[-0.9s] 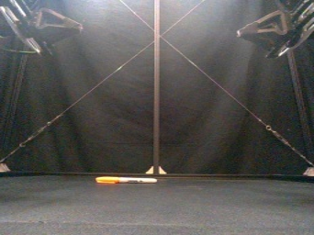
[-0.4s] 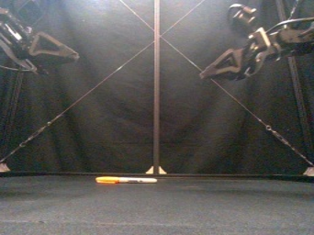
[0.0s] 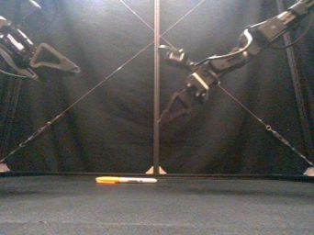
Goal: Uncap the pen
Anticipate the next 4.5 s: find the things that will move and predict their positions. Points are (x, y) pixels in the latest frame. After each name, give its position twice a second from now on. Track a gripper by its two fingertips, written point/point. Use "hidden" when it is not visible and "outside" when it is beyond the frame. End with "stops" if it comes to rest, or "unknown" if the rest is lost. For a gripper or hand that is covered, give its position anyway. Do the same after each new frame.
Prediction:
orange pen cap: (107, 180) (107, 180) (107, 180) (109, 180) (101, 164) (90, 145) (89, 137) (89, 131) (91, 126) (86, 122)
white marker pen body: (130, 181) (130, 181) (130, 181) (131, 180) (125, 164) (117, 145) (116, 137) (116, 132) (118, 127) (130, 125)
robot's left gripper: (71, 65)/(71, 65) (70, 70)/(70, 70) (70, 70)/(70, 70) (66, 80)/(66, 80) (67, 86)/(64, 83) (81, 103)/(75, 95) (84, 114)/(76, 106) (87, 123)/(81, 116) (87, 122)/(83, 118) (81, 116)/(77, 112)
robot's right gripper: (160, 116)/(160, 116) (142, 151)/(145, 150) (144, 166)/(147, 163) (148, 175)/(150, 172) (146, 165)/(147, 164) (140, 135)/(140, 135) (139, 126)/(139, 127) (138, 120)/(138, 121) (140, 122)/(140, 123) (157, 117)/(156, 118)

